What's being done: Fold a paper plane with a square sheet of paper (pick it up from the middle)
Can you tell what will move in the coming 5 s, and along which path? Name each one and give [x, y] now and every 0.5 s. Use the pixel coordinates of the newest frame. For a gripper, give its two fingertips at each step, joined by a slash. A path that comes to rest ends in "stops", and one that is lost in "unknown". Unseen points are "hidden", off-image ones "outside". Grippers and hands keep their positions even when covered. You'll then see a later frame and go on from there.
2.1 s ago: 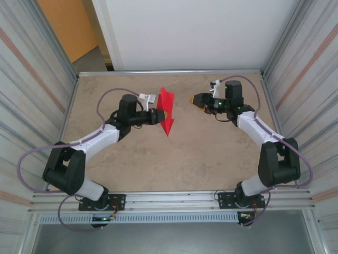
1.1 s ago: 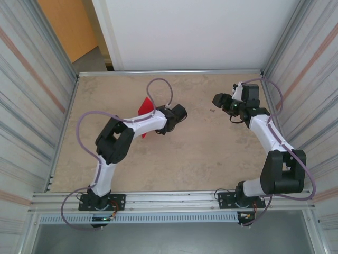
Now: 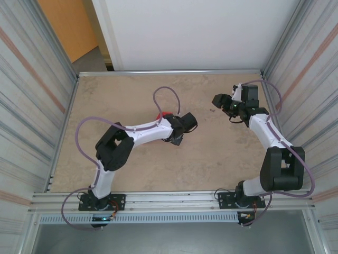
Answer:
red paper sheet: [161, 127] [161, 128] [161, 128] [164, 128] [167, 129] [168, 129] [168, 129] [168, 129] [167, 129] [172, 129] [176, 130]
robot's left gripper: [166, 134]/[173, 138] [157, 132]/[169, 133] [156, 131]/[166, 130] [154, 130]/[162, 127] [163, 134]/[167, 130] [163, 133]/[166, 130] [163, 133]/[166, 129] [163, 133]/[166, 129] [163, 132]/[167, 128] [167, 135]/[174, 134] [171, 137]/[179, 141]
robot's right gripper: [213, 100]/[220, 105] [212, 101]/[220, 108] [211, 101]/[219, 107] [201, 107]/[210, 113] [178, 127]/[185, 133] [174, 134]/[179, 138] [174, 132]/[177, 135] [172, 128]/[175, 130] [173, 128]/[173, 129] [179, 130]/[179, 130] [183, 132]/[183, 132]

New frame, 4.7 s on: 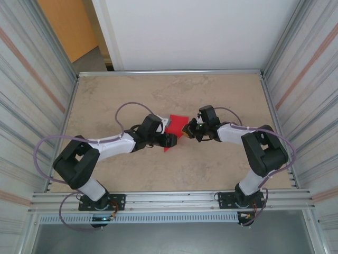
red paper sheet: [175, 130] [176, 131] [176, 131] [177, 132] [177, 134] [177, 135] [177, 136] stops
robot's left gripper: [169, 138]/[176, 140] [171, 136]/[178, 141] [171, 136]/[177, 141] [172, 138]/[175, 141] [174, 140]/[175, 141] [176, 143]/[177, 143] [174, 142]/[174, 142] [176, 140]/[176, 140] [176, 142]/[176, 142] stops
robot's right gripper: [182, 131]/[182, 131] [182, 130]/[182, 130] [181, 130]/[181, 131] [180, 130]/[180, 130] [181, 127]/[187, 134] [192, 121]/[198, 129] [189, 125]/[198, 132] [181, 129]/[191, 133] [179, 133]/[190, 136] stops

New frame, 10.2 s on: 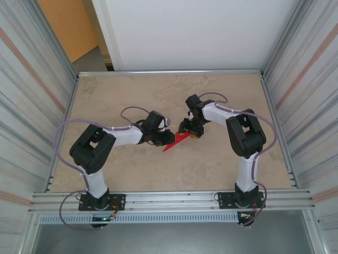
robot's left gripper: [173, 141]/[175, 141] [175, 139]/[177, 138] [174, 138]/[176, 138] [174, 139]/[175, 139] [175, 139]/[176, 139] [176, 139]/[176, 139] [176, 139]/[176, 139] [176, 138]/[177, 138] [181, 139]/[181, 139] [178, 139]/[178, 139] [176, 141]/[176, 141]
robot's right gripper: [182, 136]/[191, 138] [182, 136]/[191, 138] [182, 136]/[191, 138] [183, 135]/[191, 138] [185, 132]/[192, 134] [179, 130]/[181, 130] [182, 136]/[183, 136] stops

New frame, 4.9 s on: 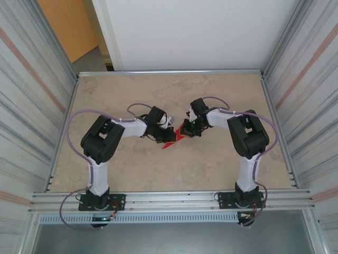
robot's left gripper: [176, 140]/[176, 140] [175, 142]/[175, 142] [167, 139]/[172, 140] [165, 145]/[170, 146] [165, 146]/[168, 146] [165, 146]/[167, 146] [165, 146]/[168, 146] [166, 146]/[167, 146] [164, 145]/[167, 145] [174, 142]/[174, 142] [174, 143]/[175, 143]
robot's right gripper: [181, 134]/[182, 135] [181, 135]/[182, 135] [181, 134]/[182, 135] [181, 134]/[182, 135] [181, 134]/[182, 135] [179, 133]/[182, 134] [173, 134]/[176, 135] [174, 137]/[177, 138] stops

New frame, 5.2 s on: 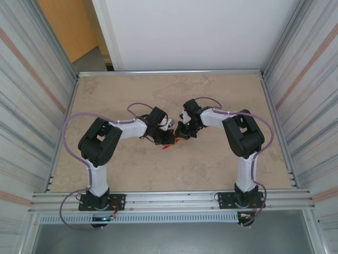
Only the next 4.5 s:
robot's left gripper: [175, 143]/[175, 143] [175, 142]/[175, 142] [172, 143]/[172, 143] [171, 144]/[171, 144] [164, 150]/[164, 150] [165, 146]/[165, 146] [171, 143]/[171, 143] stops
robot's right gripper: [176, 138]/[177, 138] [176, 137]/[177, 138] [176, 138]/[177, 138] [176, 137]/[177, 138] [176, 138]/[177, 138] [176, 138]/[177, 138] [176, 137]/[177, 138] [176, 137]/[177, 137] [186, 130]/[187, 130] [192, 128]/[193, 129]

